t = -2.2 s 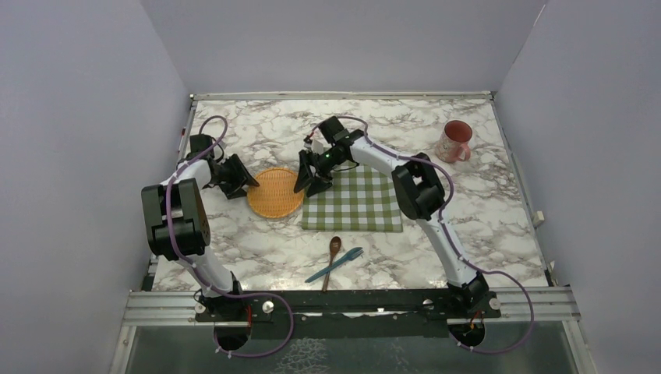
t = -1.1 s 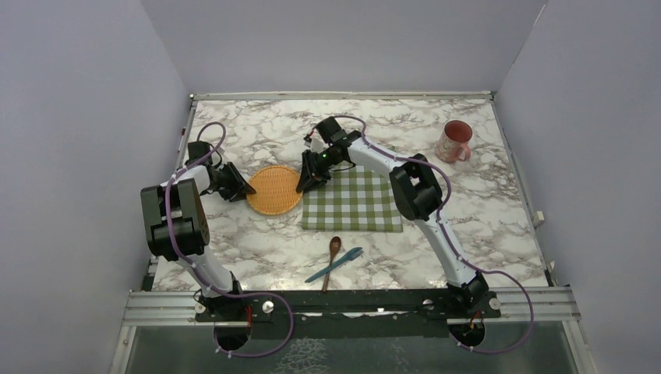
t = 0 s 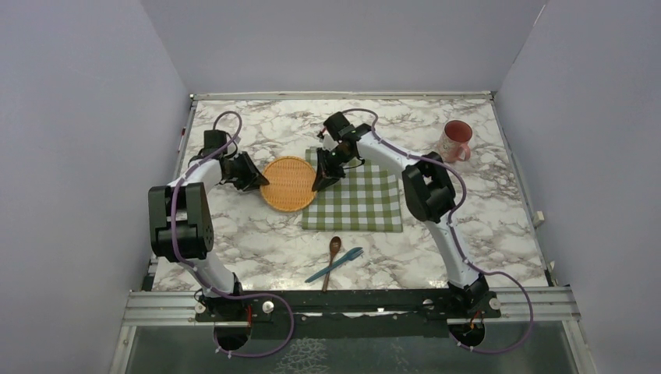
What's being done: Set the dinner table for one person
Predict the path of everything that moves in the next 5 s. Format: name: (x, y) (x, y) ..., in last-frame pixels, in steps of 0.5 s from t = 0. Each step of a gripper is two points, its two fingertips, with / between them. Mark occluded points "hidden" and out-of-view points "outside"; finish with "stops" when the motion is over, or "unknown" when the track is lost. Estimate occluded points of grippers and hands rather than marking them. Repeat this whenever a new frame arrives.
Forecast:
orange woven plate: (288, 184) (308, 181) (321, 178) (337, 183) (346, 185) (350, 186) stops
robot's left gripper: (266, 184)/(270, 181) (287, 181)/(291, 179) (298, 175)/(302, 173) (315, 179)/(319, 178) (325, 182)/(329, 180) (329, 183)/(333, 182) (328, 184)/(333, 182) (328, 185)/(332, 183) (328, 185)/(332, 183) (328, 187)/(333, 185) (330, 194)/(334, 192)
robot's right gripper: (313, 191)/(313, 191) (332, 192)/(332, 192) (345, 187)/(345, 187) (359, 193)/(359, 193) (369, 195)/(369, 195) (373, 197)/(373, 197) (373, 190)/(373, 190) stops

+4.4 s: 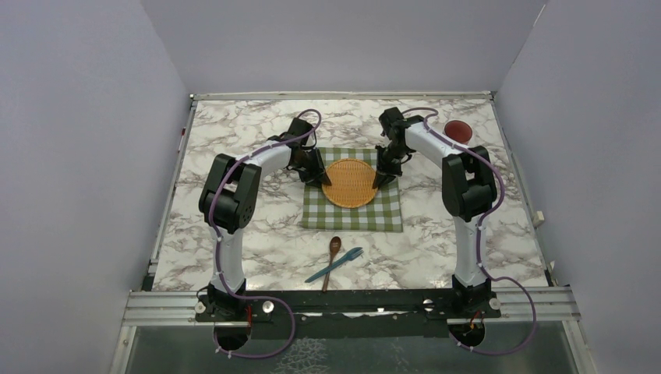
robot's left gripper: (328, 187)/(333, 185) (330, 192)/(334, 190) (330, 197)/(334, 195) (329, 198)/(334, 196) (329, 198)/(333, 196) (327, 199)/(334, 196) (326, 200)/(335, 197) (326, 200)/(335, 197) (326, 199)/(335, 196) (324, 196)/(333, 193) (324, 193)/(334, 191)
robot's right gripper: (373, 187)/(374, 188) (374, 190)/(376, 190) (375, 193)/(376, 194) (374, 196)/(376, 196) (374, 196)/(375, 196) (373, 197)/(375, 197) (372, 198)/(374, 199) (373, 201)/(375, 201) (372, 197)/(375, 198) stops

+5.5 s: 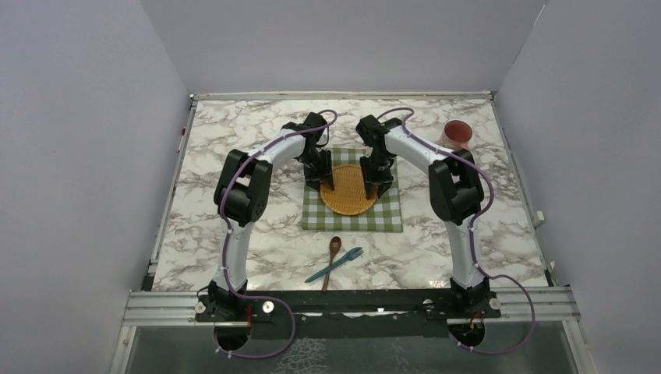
robot's left gripper: (325, 191)/(335, 189) (325, 191)/(335, 189) (324, 191)/(336, 188) (322, 189)/(335, 186) (323, 189)/(337, 187) (326, 193)/(342, 190) (311, 189)/(331, 185) (319, 183)/(320, 183) stops
robot's right gripper: (366, 198)/(375, 197) (367, 194)/(375, 194) (367, 191)/(375, 191) (365, 191)/(374, 191) (365, 188)/(375, 187) (358, 186)/(377, 185) (371, 175)/(385, 175) (393, 177)/(393, 177) (391, 175)/(391, 175) (384, 180)/(384, 180) (383, 186)/(383, 186)

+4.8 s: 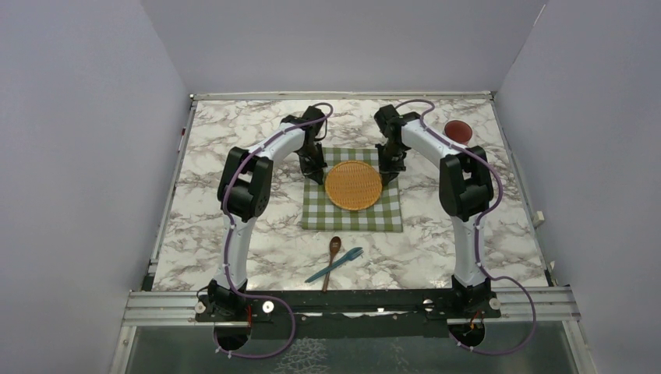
robot's left gripper: (321, 183)/(322, 183) (324, 177)/(324, 177) (324, 178)/(324, 178) (325, 175)/(325, 175) (326, 173)/(327, 173) (324, 172)/(324, 172) (317, 175)/(317, 175) (321, 193)/(321, 193) (323, 190)/(324, 189) (324, 170)/(325, 170) (338, 179)/(338, 179)
robot's right gripper: (383, 184)/(383, 184) (383, 188)/(383, 188) (382, 189)/(382, 189) (382, 190)/(382, 190) (380, 193)/(380, 193) (385, 186)/(385, 186) (375, 169)/(375, 169) (364, 178)/(364, 178) (364, 178)/(364, 178) (378, 173)/(378, 173) (386, 177)/(386, 177)

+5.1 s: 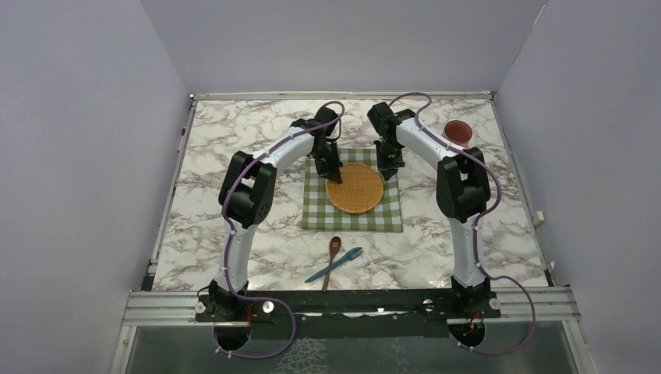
robot's left gripper: (340, 181)/(341, 181) (342, 181)/(342, 181) (341, 184)/(342, 184) (341, 184)/(341, 184) (340, 184)/(340, 184) (339, 184)/(339, 184) (339, 183)/(339, 183) (337, 176)/(341, 175) (321, 146)/(333, 146) (313, 154)/(326, 156) (313, 152)/(326, 154)
robot's right gripper: (387, 179)/(387, 179) (385, 184)/(385, 184) (383, 184)/(383, 184) (381, 183)/(381, 183) (380, 181)/(380, 181) (381, 183)/(381, 183) (385, 173)/(389, 173) (394, 143)/(409, 143) (431, 132)/(450, 137) (459, 130)/(477, 138) (457, 145)/(475, 152)

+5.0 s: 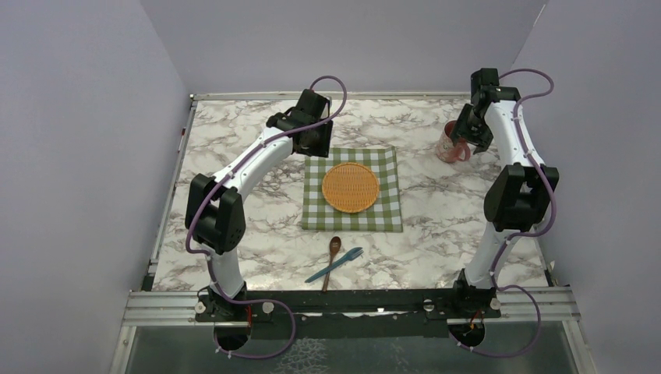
pink patterned mug: (453, 142) (453, 142) (453, 142) (453, 142) (451, 144) (446, 147) (441, 151) (422, 151) (400, 151) (392, 153) (388, 155)
robot's right gripper: (457, 145)/(475, 152) (465, 139)/(482, 145) (467, 138)/(479, 143) (465, 141)/(473, 144) (467, 142)/(467, 142) (465, 142)/(465, 142) (457, 147)/(457, 147) (438, 144)/(438, 144) (410, 142)/(410, 142) (405, 147)/(405, 147) (400, 148)/(400, 148)

